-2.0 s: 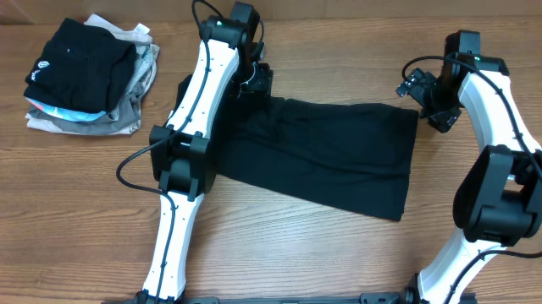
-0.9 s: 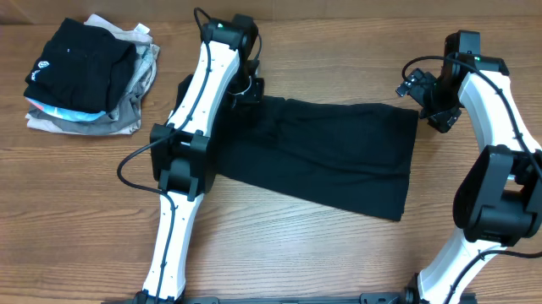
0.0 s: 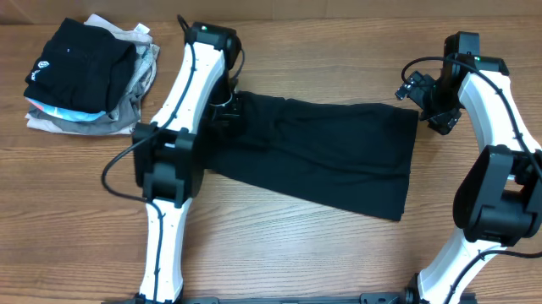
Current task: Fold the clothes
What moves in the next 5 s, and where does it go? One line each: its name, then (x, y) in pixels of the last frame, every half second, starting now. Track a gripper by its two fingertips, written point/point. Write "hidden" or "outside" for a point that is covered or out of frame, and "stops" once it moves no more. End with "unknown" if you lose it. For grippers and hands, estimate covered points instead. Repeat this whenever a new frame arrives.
black t-shirt: (298, 148) (298, 149) (298, 149) (298, 149) (298, 149) (298, 149) (297, 149) (293, 149) (288, 150) (284, 150) (282, 150)
robot's left gripper: (224, 133)/(224, 133) (219, 148)/(219, 148) (202, 147)/(232, 151) (206, 94)/(241, 96) (205, 92)/(240, 94) (198, 90)/(231, 93) (161, 92)/(195, 89) stops
robot's right gripper: (399, 99)/(430, 124) (399, 99)/(430, 124) (396, 99)/(428, 121) (394, 97)/(425, 113) (400, 107)/(417, 114) (413, 114)/(413, 114) (423, 119)/(423, 119) (413, 132)/(414, 132) (409, 171)/(409, 171) (393, 181)/(413, 190) (391, 167)/(418, 182)

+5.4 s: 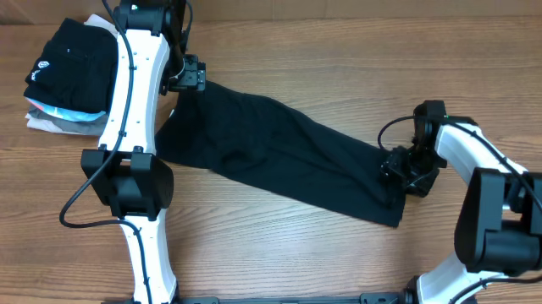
black t-shirt: (281, 150) (285, 150) (313, 149) (294, 145) (289, 144) (289, 144) (289, 144) (289, 144) (289, 144) (297, 149) (297, 148)
robot's left gripper: (161, 93)/(197, 92) (161, 93)/(197, 92) (161, 93)/(197, 92) (161, 93)/(197, 92) (161, 92)/(197, 92) (170, 91)/(206, 90) (207, 116)/(235, 123) (211, 124)/(235, 136) (218, 124)/(241, 138) (246, 135)/(257, 142) (243, 132)/(244, 132)
robot's right gripper: (384, 179)/(404, 192) (403, 181)/(403, 181) (434, 157)/(434, 157) (360, 133)/(361, 133) (318, 130)/(340, 138) (324, 115)/(361, 127) (342, 108)/(383, 120) stops

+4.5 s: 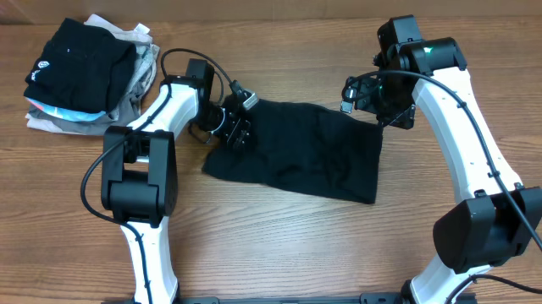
black t-shirt: (297, 149) (297, 148) (265, 146) (267, 148) (277, 149) (285, 150) stops
robot's left gripper: (246, 135)/(257, 142) (243, 132)/(244, 132) (210, 130)/(210, 130) (209, 117)/(209, 117) (259, 128)/(259, 128) (302, 130)/(302, 130) (298, 130)/(319, 142) (308, 105)/(337, 122) (265, 35)/(310, 48) (161, 31)/(207, 25) (157, 41)/(202, 34)
robot's right gripper: (343, 111)/(385, 121) (344, 112)/(385, 123) (348, 118)/(353, 120) (318, 162)/(318, 162) (315, 169)/(315, 169) (315, 169)/(315, 169) (316, 169)/(316, 169) (326, 161)/(326, 161) (334, 123)/(343, 127) (275, 141)/(296, 137) (292, 150)/(292, 150)

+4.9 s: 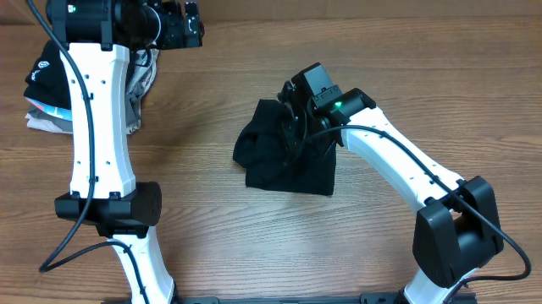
black t-shirt: (287, 149) (292, 153) (296, 155) (296, 155) (297, 155) (311, 149) (314, 147) (313, 147) (320, 150) (334, 155) (334, 155)
robot's right gripper: (285, 143)/(290, 141) (313, 175)/(313, 175) (310, 168)/(326, 169) (288, 139)/(306, 144) (309, 131)/(310, 131) (361, 114)/(366, 115) (354, 123)/(380, 135) (321, 149)/(345, 153) (340, 158)/(341, 158) (362, 152)/(362, 153) (376, 158)/(398, 166)

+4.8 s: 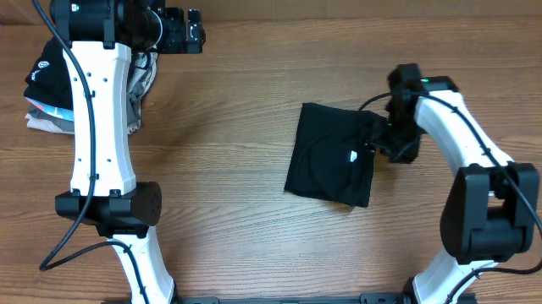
black t-shirt: (334, 155) (334, 155) (334, 155) (336, 155) (337, 156) (337, 156) (337, 156) (337, 156) (330, 149) (282, 127) (234, 106)
robot's left gripper: (157, 41)/(203, 38) (160, 49)/(205, 46) (165, 58)/(208, 54) (165, 57)/(208, 53) (165, 55)/(208, 52) (166, 56)/(208, 53) (245, 74)/(281, 85) (324, 132)/(353, 152) (314, 134)/(342, 157) (255, 104)/(285, 124) (214, 93)/(247, 110)
robot's right gripper: (368, 154)/(390, 161) (348, 160)/(370, 165) (364, 168)/(365, 168) (384, 169)/(384, 169) (376, 183)/(388, 187) (369, 145)/(396, 154) (381, 133)/(411, 148) (415, 134)/(446, 157) stops

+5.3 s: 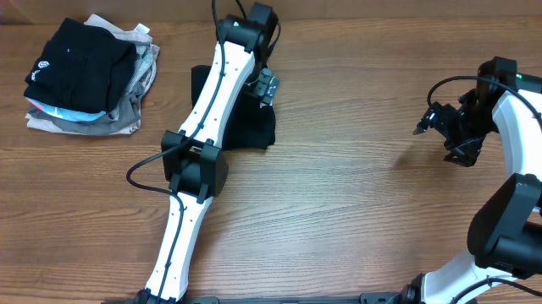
black t-shirt: (234, 106) (234, 106) (234, 106) (234, 106) (236, 105) (226, 92) (197, 59) (112, 29) (51, 12) (36, 12) (49, 25)
robot's left gripper: (228, 85)/(263, 99) (267, 102)/(304, 101) (255, 104)/(289, 103) (250, 104)/(282, 106) (256, 108)/(269, 109) (246, 113)/(247, 113) (194, 51)/(195, 51) outside (29, 3)/(31, 4) (13, 24)/(15, 24) (17, 22)/(18, 22)
robot's right gripper: (414, 134)/(445, 158) (414, 132)/(446, 157) (410, 140)/(442, 164) (410, 141)/(442, 164) (410, 140)/(442, 164) (410, 140)/(442, 163) (410, 140)/(442, 163) (409, 139)/(440, 163) (406, 146)/(438, 171) stops

